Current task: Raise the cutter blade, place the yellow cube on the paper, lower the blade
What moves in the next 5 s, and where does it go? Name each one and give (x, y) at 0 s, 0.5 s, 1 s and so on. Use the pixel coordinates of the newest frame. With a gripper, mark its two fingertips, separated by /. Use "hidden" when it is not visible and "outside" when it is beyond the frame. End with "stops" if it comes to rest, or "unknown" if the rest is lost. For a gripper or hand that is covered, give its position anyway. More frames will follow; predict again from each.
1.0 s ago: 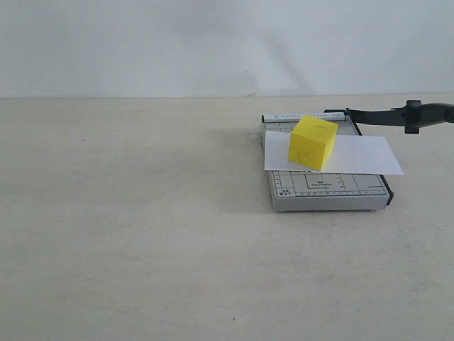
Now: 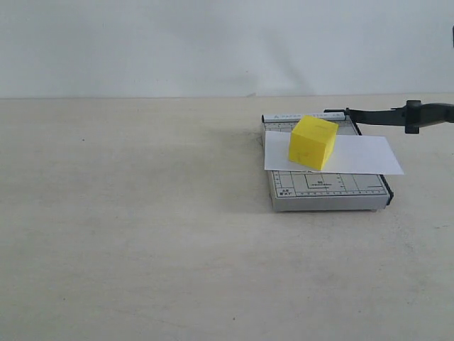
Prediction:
black cutter blade arm: (410, 116) (410, 116) (410, 116) (410, 116) (409, 119) (402, 161) (400, 189) stops
robot's right gripper: outside (352, 61)/(401, 55) (356, 76)/(395, 68) (350, 89)/(387, 81) (362, 92)/(377, 89) (359, 166)/(373, 163) (355, 190)/(368, 187) (353, 197)/(366, 194) (353, 214)/(379, 209) (343, 118)/(382, 110) (416, 32)/(416, 32)

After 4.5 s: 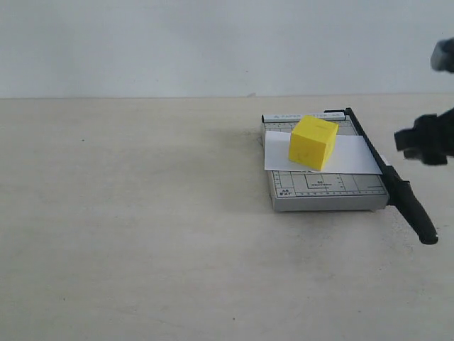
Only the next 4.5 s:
robot's right gripper: (343, 118)/(382, 110) (416, 32)/(416, 32) outside outside (443, 156)/(444, 155) (446, 156)/(446, 156) (447, 155)/(447, 155) stops

